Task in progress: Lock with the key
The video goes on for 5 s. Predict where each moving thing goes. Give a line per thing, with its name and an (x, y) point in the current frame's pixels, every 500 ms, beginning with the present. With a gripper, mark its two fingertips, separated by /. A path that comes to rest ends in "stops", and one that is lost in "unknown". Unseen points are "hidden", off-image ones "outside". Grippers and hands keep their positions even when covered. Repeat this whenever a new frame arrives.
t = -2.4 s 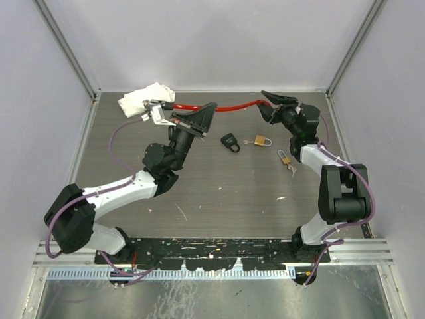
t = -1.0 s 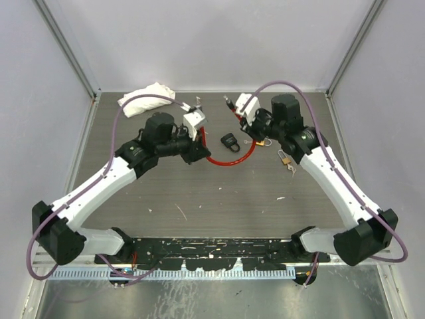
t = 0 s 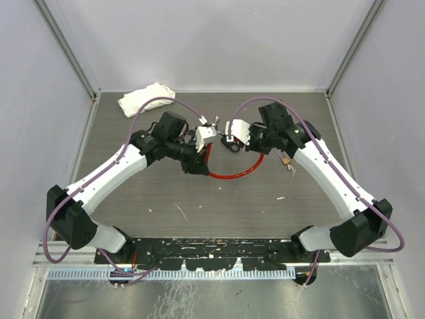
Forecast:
red cable lock with keys: (232, 153) (232, 152) (232, 153) (232, 155) (232, 155) (231, 158) (232, 161) (233, 164) (234, 167) (232, 173) (228, 179)
robot's left gripper: (207, 170)/(208, 172) (204, 169)/(205, 171) (204, 170)/(204, 173) (203, 172)/(204, 174) (201, 170)/(202, 173) (200, 173)/(201, 176) (204, 180)/(204, 183) (205, 184)/(206, 186) (207, 186)/(207, 188) (203, 190)/(204, 192) (200, 193)/(200, 196)
robot's right gripper: (252, 147)/(252, 143) (252, 149)/(253, 146) (252, 151)/(252, 148) (252, 154)/(252, 151) (250, 157)/(250, 154) (247, 163)/(248, 159) (252, 158)/(253, 154) (254, 159)/(254, 156) (253, 164)/(253, 161) (248, 177)/(248, 174) (240, 185)/(241, 182)

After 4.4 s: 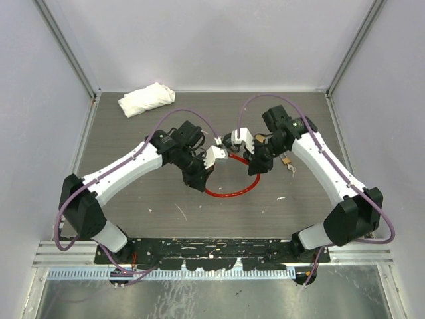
red cable lock with keys: (232, 173) (229, 178) (226, 184) (226, 185) stops
robot's right gripper: (249, 174)/(249, 171) (241, 185)/(241, 182) (237, 182)/(238, 179) (239, 185)/(240, 182) (241, 186)/(242, 177) (246, 185)/(245, 172) (252, 181)/(251, 165) (254, 184)/(250, 162) (251, 178)/(248, 162) (250, 173)/(248, 160) (251, 174)/(251, 162)

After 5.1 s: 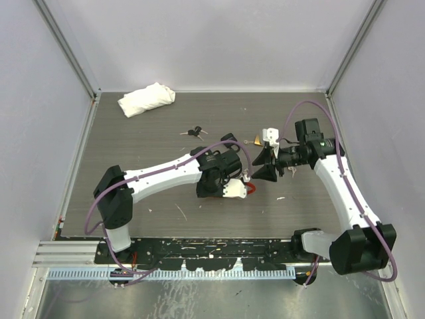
red cable lock with keys: (228, 187) (227, 187) (227, 187) (226, 185) (225, 182) (218, 186) (218, 188) stops
robot's left gripper: (203, 193)/(203, 195) (203, 195)/(203, 197) (205, 197)/(205, 199) (207, 195)/(207, 197) (204, 191)/(204, 194) (193, 188)/(193, 191) (195, 190)/(194, 193) stops
robot's right gripper: (252, 176)/(252, 164) (250, 193)/(251, 180) (246, 183)/(246, 179) (245, 182)/(245, 179) (242, 182)/(242, 179) (234, 189)/(234, 186) (237, 194)/(237, 184) (251, 198)/(250, 185) (261, 173)/(263, 166) (252, 175)/(253, 172) (244, 174)/(246, 173)

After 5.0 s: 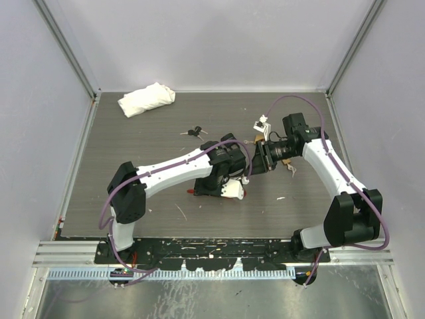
red cable lock with keys: (218, 189) (219, 187) (219, 185) (213, 177) (202, 169) (195, 176) (192, 180) (193, 179) (193, 177) (197, 170) (206, 162)
robot's left gripper: (197, 191)/(196, 194) (197, 191)/(196, 194) (200, 193)/(199, 196) (197, 193)/(197, 195) (197, 195)/(197, 197) (201, 200)/(201, 202) (202, 203)/(202, 205) (207, 200)/(208, 202) (217, 194)/(218, 196) (226, 184)/(227, 186) (233, 168)/(234, 170)
robot's right gripper: (244, 174)/(246, 173) (244, 174)/(245, 174) (247, 176)/(247, 175) (247, 181)/(247, 180) (247, 183)/(247, 182) (246, 188)/(242, 177) (250, 183)/(247, 167) (247, 187)/(247, 164) (238, 189)/(237, 165) (225, 194)/(221, 173) (218, 187)/(217, 184)

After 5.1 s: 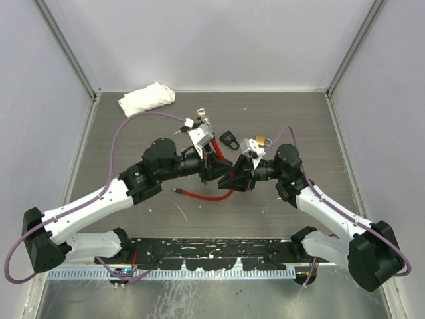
red cable lock with keys: (209, 159) (215, 151) (220, 132) (226, 121) (216, 131) (212, 129) (211, 123) (218, 120) (227, 122) stops
robot's left gripper: (233, 165)/(234, 167) (207, 154)/(221, 161) (187, 154)/(199, 155) (188, 149)/(198, 148) (205, 134)/(216, 127) (212, 128)/(213, 128) (208, 132)/(210, 133) (225, 125)/(225, 126) (227, 115)/(229, 124) (225, 106)/(225, 119) (229, 113)/(231, 119)
robot's right gripper: (218, 186)/(217, 183) (223, 177)/(223, 174) (233, 146)/(234, 142) (240, 133)/(242, 129) (230, 147)/(232, 144) (228, 157)/(229, 154) (228, 176)/(231, 151) (208, 162)/(207, 140) (205, 153)/(204, 150) stops

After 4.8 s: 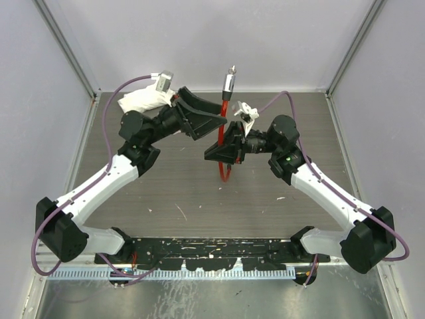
red cable lock with keys: (226, 124) (226, 123) (223, 126) (203, 114) (207, 110) (211, 106) (216, 97) (225, 98) (222, 97) (213, 95) (205, 93)
robot's left gripper: (225, 107)/(226, 117) (233, 116)/(234, 119) (230, 121)/(230, 122) (212, 109)/(213, 111) (210, 117)/(210, 120) (219, 103)/(219, 106) (224, 91)/(224, 94) (235, 95)/(235, 99) (230, 96)/(231, 100) (227, 98)/(228, 101) (215, 93)/(216, 97)
robot's right gripper: (205, 155)/(205, 152) (205, 154)/(205, 151) (212, 159)/(214, 137) (230, 154)/(237, 142) (231, 146)/(236, 151) (230, 140)/(229, 155) (216, 146)/(216, 163) (211, 136)/(209, 156) (213, 133)/(210, 150) (213, 127)/(209, 142) (210, 109)/(206, 119)

